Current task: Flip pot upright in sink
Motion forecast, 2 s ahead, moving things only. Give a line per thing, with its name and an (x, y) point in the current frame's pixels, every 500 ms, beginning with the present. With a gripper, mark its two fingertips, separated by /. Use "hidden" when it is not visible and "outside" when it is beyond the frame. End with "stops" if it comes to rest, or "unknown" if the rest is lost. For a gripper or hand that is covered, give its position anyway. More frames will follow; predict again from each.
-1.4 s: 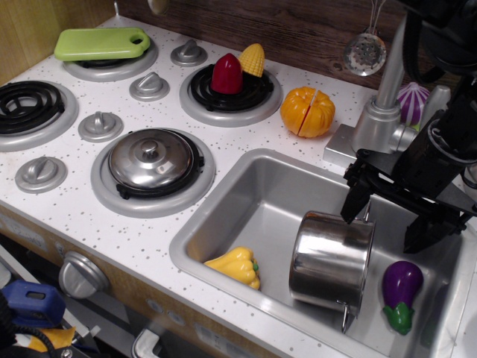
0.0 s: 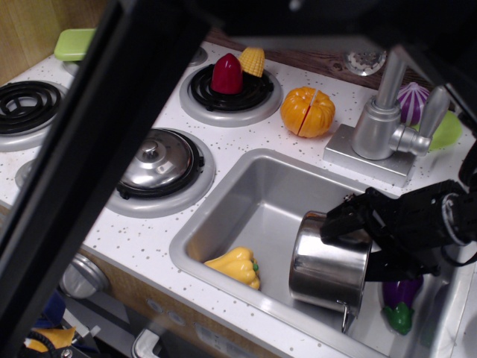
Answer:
stainless steel pot: (332, 263) (349, 267) (366, 271) (357, 270) (330, 264)
black robot gripper: (323, 238)/(347, 270) (323, 242)/(345, 263) (323, 246)/(343, 256) (312, 242)/(331, 251) (293, 233)/(312, 248)

